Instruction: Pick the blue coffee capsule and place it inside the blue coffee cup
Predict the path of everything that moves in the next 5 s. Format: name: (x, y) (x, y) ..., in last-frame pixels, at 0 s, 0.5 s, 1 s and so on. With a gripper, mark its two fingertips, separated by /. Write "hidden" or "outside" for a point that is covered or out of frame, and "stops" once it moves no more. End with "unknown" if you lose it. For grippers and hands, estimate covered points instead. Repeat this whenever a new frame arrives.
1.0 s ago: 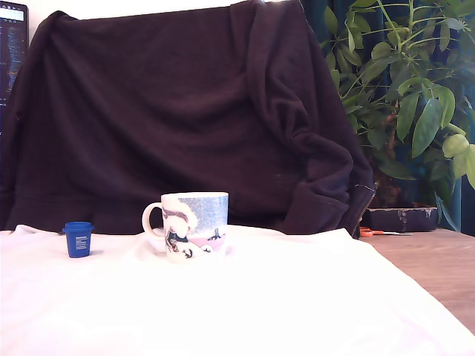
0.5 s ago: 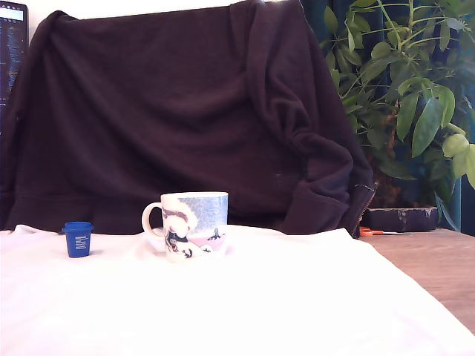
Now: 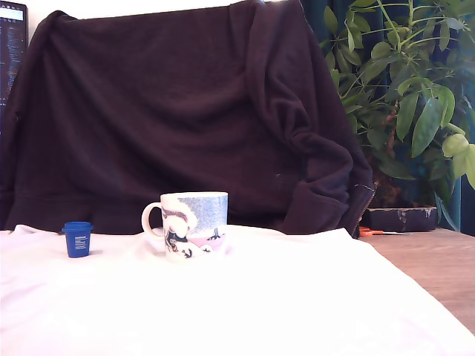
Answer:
blue coffee capsule: (78, 239) (78, 239) (78, 239) (78, 239) (78, 239) (84, 227) (95, 207) (113, 185) (165, 151) (183, 181) hidden
gripper: outside outside/(23, 129) (42, 196)/(86, 193) (70, 227)/(107, 226) (57, 238)/(95, 239) (65, 241)/(101, 241) (73, 249)/(89, 249) (120, 188)/(132, 185) (178, 153)/(190, 148) (178, 177)/(197, 172) (176, 166)/(202, 159)

